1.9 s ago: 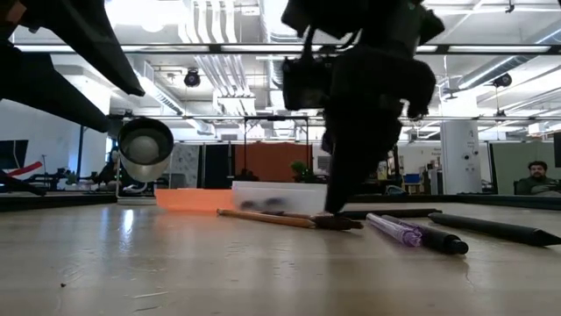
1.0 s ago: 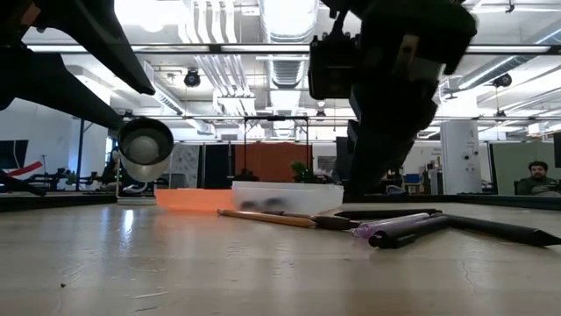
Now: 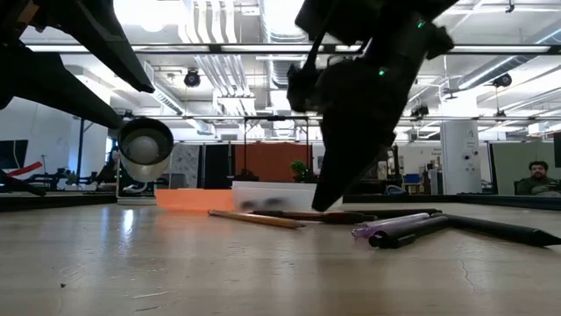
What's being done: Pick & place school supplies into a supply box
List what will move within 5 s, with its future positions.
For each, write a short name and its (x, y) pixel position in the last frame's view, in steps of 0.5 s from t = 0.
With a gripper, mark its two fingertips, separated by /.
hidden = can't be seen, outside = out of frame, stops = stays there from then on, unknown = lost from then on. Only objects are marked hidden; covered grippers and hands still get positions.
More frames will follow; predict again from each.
yellow wooden pencil: (256, 219) (257, 219) (258, 219) (258, 219) (256, 219) (256, 219) (254, 219) (243, 219) (252, 218) (252, 218) (246, 211)
robot's left gripper: (115, 112)/(142, 81) (116, 113)/(143, 83) (119, 113)/(145, 84) (125, 115)/(151, 86) (129, 116)/(155, 88) (139, 116)/(163, 89) (140, 118)/(165, 91) (142, 117)/(167, 90) (141, 120)/(166, 93) (143, 122)/(168, 96) (147, 125)/(172, 99)
robot's right gripper: (318, 210)/(319, 211) (297, 183)/(297, 183) (301, 205)/(301, 205) (299, 214)/(299, 214) (304, 204)/(304, 204) (303, 202)/(303, 202) (296, 222)/(296, 222) (293, 183)/(293, 183) (300, 213)/(300, 213) (309, 211)/(309, 211) (311, 217)/(311, 217)

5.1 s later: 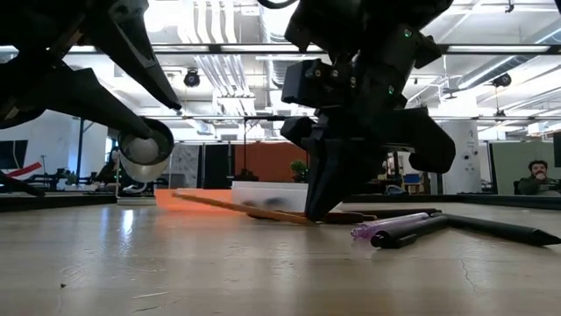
yellow wooden pencil: (245, 209) (240, 204) (237, 204) (237, 204) (236, 204) (235, 205) (235, 205) (234, 205) (235, 201) (241, 171) (276, 120)
robot's left gripper: (148, 125)/(173, 100) (181, 109)/(203, 88) (202, 135)/(210, 126) (181, 156)/(179, 153) (175, 169)/(167, 170) (176, 186)/(167, 187) (173, 194)/(161, 195) (158, 206)/(147, 208) (161, 204)/(159, 205) (163, 166)/(163, 166) (243, 137)/(243, 136)
robot's right gripper: (310, 219)/(310, 219) (310, 222)/(310, 222) (311, 223)/(311, 223) (311, 223)/(311, 223) (309, 222)/(309, 222) (308, 222)/(308, 222) (308, 222)/(308, 222) (308, 222)/(308, 222) (305, 220)/(305, 220) (285, 120)/(285, 120) (334, 22)/(334, 22)

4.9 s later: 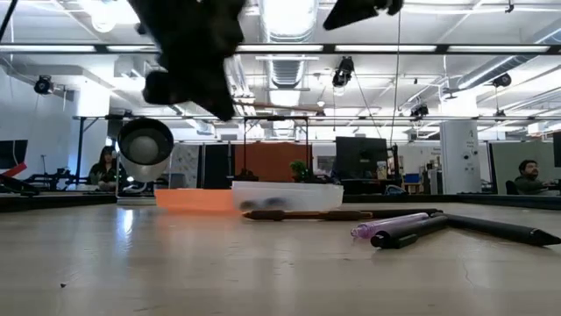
yellow wooden pencil: (274, 107) (280, 174) (280, 200) stops
slim black pen: (387, 213) (387, 213) (387, 213) (387, 213) (391, 213) (395, 201) (352, 152) (300, 179) (290, 199) (288, 204) (288, 204)
robot's left gripper: (233, 114)/(233, 113) (264, 176)/(264, 176) (255, 162)/(266, 157) (216, 86)/(228, 74) (167, 74)/(180, 59) (154, 79)/(168, 66) (153, 80)/(166, 68) (153, 81)/(167, 68) (156, 82)/(168, 70) (161, 78)/(169, 67) (157, 77)/(164, 65)
robot's right gripper: (325, 28)/(325, 28) (354, 41)/(354, 41) (366, 76)/(366, 76) (425, 178)/(421, 177) (417, 225)/(397, 216) (409, 236)/(408, 236) (344, 134)/(343, 133) (301, 175)/(297, 172) (345, 137)/(334, 133) (526, 160)/(466, 150) (511, 237)/(446, 219)

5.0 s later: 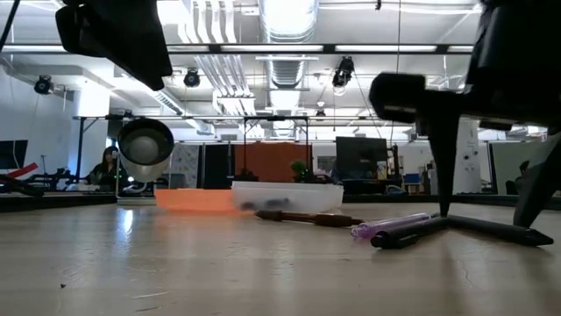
brown grip pen: (309, 219) (309, 219) (309, 219) (309, 219) (309, 219) (309, 219) (309, 219) (309, 219) (312, 218) (317, 195) (294, 128)
black pen: (494, 229) (490, 226) (450, 202) (314, 154) (306, 194) (304, 199) (298, 204) hidden hidden (298, 204) (298, 204)
robot's left gripper: (157, 77)/(164, 65) (158, 73)/(165, 59) (159, 73)/(166, 59) (166, 70)/(174, 56) (170, 70)/(179, 56) (174, 71)/(185, 57) (175, 70)/(185, 56) (172, 64)/(179, 50) (158, 46)/(162, 29) (142, 43)/(147, 25) (153, 39)/(159, 20)
robot's right gripper: (511, 237)/(446, 219) (504, 260)/(478, 256) (412, 157)/(410, 157) (296, 146)/(300, 149) (310, 149)/(319, 151) (316, 187)/(320, 190) (297, 137)/(300, 141) (324, 163)/(331, 169) (299, 230)/(312, 229) (347, 230)/(347, 230) (279, 119)/(280, 120)

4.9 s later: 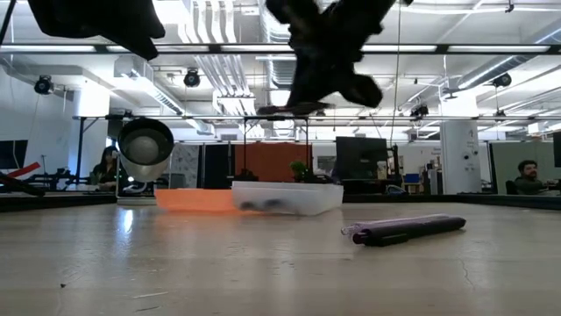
brown grip pen: (295, 109) (289, 204) stops
translucent purple pen: (395, 226) (395, 226) (395, 226) (395, 226) (395, 226) (396, 226) (393, 214) (361, 157) (304, 146) (295, 185) (291, 201)
black click pen: (410, 231) (410, 231) (410, 231) (410, 231) (410, 231) (418, 231) (430, 232) stops
robot's left gripper: (149, 42)/(155, 23) (153, 33)/(161, 13) (157, 34)/(164, 14) (203, 57)/(212, 38) (262, 49)/(275, 29) (254, 37)/(268, 13) (242, 50)/(255, 28) (236, 51)/(249, 29) (234, 36)/(248, 10) (228, 16)/outside (227, 24)/outside
robot's right gripper: (292, 111)/(293, 112) (290, 169)/(303, 175) (397, 147)/(381, 149) (461, 162)/(439, 163) (451, 176)/(427, 172) (420, 204)/(395, 197) (421, 253)/(407, 246) (351, 128)/(351, 128) (302, 145)/(301, 144) (318, 146)/(310, 140) (428, 148)/(397, 152)

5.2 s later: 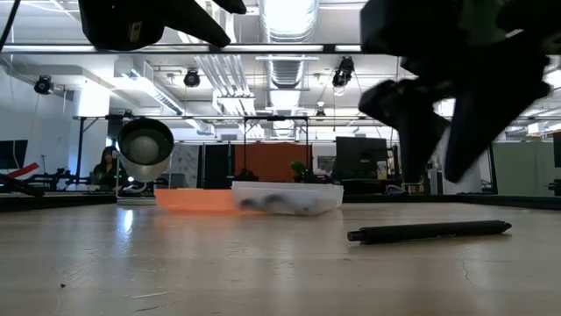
black click pen: (430, 232) (417, 229) (361, 149) (334, 144) (317, 162) (300, 181) (293, 194) (289, 202) stops
robot's left gripper: (227, 24)/outside (224, 32)/(237, 7) (226, 33)/(239, 9) (237, 30)/(250, 6) (238, 30)/(252, 6) (250, 38)/(264, 16) (249, 34)/(264, 10) (252, 39)/(267, 17) outside outside outside
robot's right gripper: (448, 179)/(413, 181) (418, 269)/(403, 260) (347, 138)/(347, 138) (294, 144)/(299, 148) (293, 111)/(303, 120) (302, 165)/(310, 169) (270, 130)/(281, 138) (307, 61)/(312, 68) (406, 22)/(406, 32) (437, 38)/(437, 49) (397, 19)/(395, 33)

